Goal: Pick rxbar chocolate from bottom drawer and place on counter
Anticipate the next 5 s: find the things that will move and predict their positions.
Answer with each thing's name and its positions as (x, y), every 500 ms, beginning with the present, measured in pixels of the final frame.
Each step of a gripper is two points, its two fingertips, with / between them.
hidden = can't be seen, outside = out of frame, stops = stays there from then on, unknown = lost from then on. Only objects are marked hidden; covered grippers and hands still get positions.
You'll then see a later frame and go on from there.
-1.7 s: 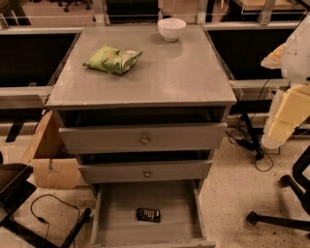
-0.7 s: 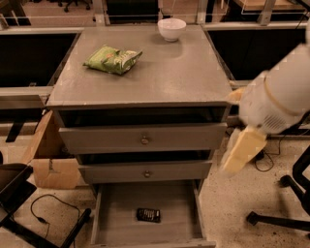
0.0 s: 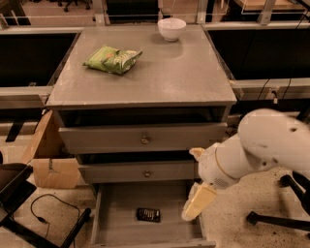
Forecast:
robot gripper: (186, 218)/(190, 152) (174, 212)/(185, 156) (169, 210)/(181, 158) (168, 212)/(179, 163) (173, 217)/(182, 171) (175, 217)/(181, 175) (172, 218)/(178, 177) (167, 222)/(173, 182) (161, 227)/(164, 188) (155, 229)/(156, 191) (152, 229)/(150, 193)

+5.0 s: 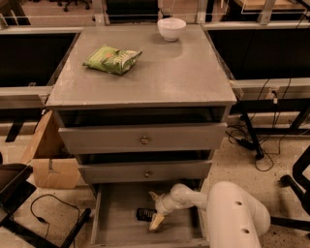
black rxbar chocolate bar: (148, 215) (148, 215) (148, 215) (148, 215) (148, 215) (148, 216) (151, 215) (157, 212) (168, 211) (180, 206) (193, 186)
robot gripper: (152, 229)/(150, 193) (152, 232)/(150, 196) (152, 232)/(150, 198) (151, 231)/(150, 199) (151, 231)/(150, 199) (149, 225)/(148, 206) (150, 221)/(149, 208) (155, 219)/(154, 205) (167, 219)/(164, 203) (179, 214)/(175, 198) (192, 194)/(188, 178)

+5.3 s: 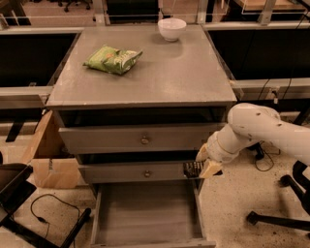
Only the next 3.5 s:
black rxbar chocolate bar: (202, 169) (206, 162) (216, 140) (222, 117) (226, 99) (220, 86) stops
robot gripper: (201, 177)/(197, 160) (205, 170)/(201, 153) (214, 149)/(209, 133) (223, 123)/(219, 109) (232, 99)/(229, 90) (232, 64)/(230, 60) (232, 55)/(230, 51) (233, 56)/(231, 52)

